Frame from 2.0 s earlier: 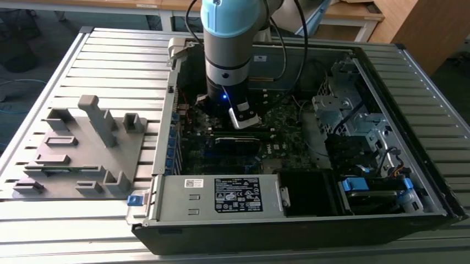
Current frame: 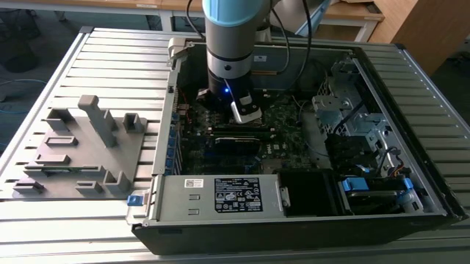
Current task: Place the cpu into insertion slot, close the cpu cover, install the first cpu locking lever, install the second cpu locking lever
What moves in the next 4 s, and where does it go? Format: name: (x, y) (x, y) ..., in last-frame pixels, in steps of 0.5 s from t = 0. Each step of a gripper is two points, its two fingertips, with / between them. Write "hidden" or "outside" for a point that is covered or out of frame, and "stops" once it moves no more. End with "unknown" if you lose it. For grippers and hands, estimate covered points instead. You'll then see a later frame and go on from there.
gripper: (229, 120)/(229, 120) (235, 120)/(235, 120) (241, 120)/(241, 120) (242, 118)/(242, 118) (242, 114)/(242, 114) (243, 111)/(243, 111) stops

